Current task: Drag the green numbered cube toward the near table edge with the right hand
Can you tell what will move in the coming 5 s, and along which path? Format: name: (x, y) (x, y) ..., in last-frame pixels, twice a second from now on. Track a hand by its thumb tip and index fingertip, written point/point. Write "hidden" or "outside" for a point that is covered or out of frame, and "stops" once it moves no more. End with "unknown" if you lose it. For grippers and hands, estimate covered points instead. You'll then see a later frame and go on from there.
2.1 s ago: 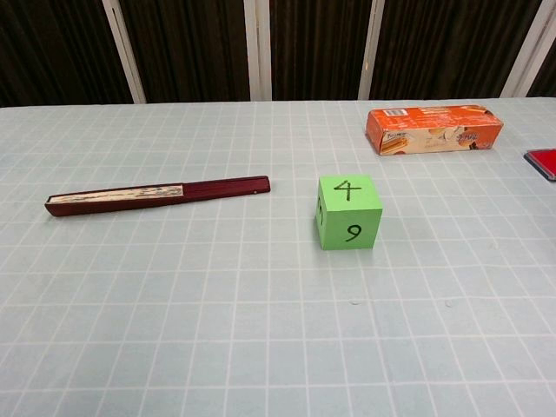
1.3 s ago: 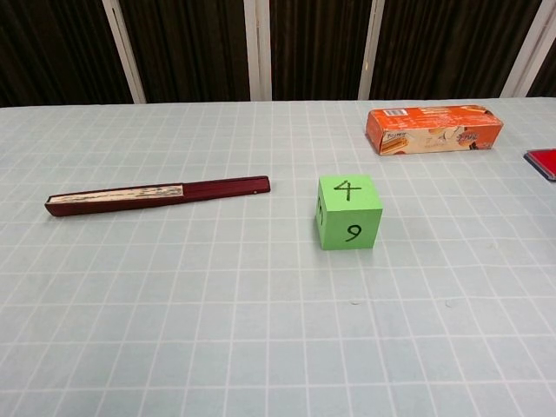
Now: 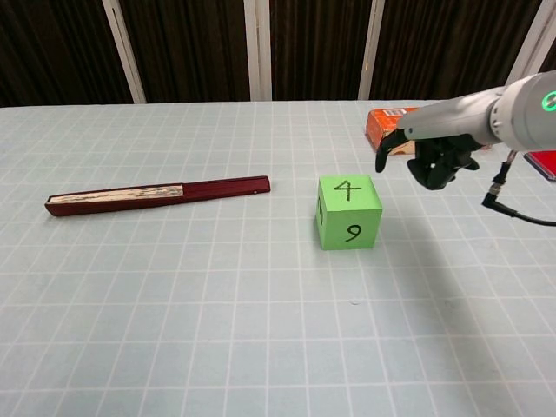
green numbered cube: (347, 211) (347, 208) (347, 210) (347, 210) (346, 211) (344, 212) (344, 213) (346, 214) (349, 219) (350, 224) (350, 233)
right robot hand: (434, 185)/(379, 170) (408, 181)/(365, 168) (404, 176)/(364, 164) (396, 184)/(357, 172) (396, 188)/(356, 175) (402, 189)/(359, 176) (392, 187)/(351, 176) (384, 190)/(346, 179) (396, 193)/(357, 183) (416, 198)/(371, 190) (430, 211)/(380, 204)

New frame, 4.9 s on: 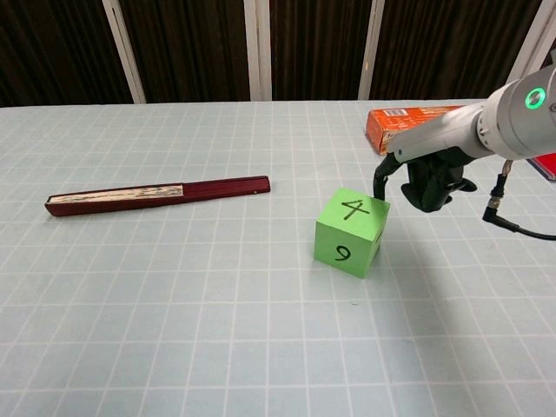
green numbered cube: (351, 231) (347, 242) (347, 246) (343, 255) (339, 260) (330, 263) (325, 265) (312, 265) (301, 264) (292, 262) (291, 262)
right robot hand: (428, 207)/(380, 201) (439, 227)/(382, 219) (450, 245)/(387, 240) (457, 273)/(385, 266) (463, 300)/(382, 291) (450, 307)/(367, 297) (436, 314)/(354, 302) (401, 319)/(324, 305) (365, 325)/(294, 309) (350, 313)/(283, 296) (431, 275)/(346, 257)

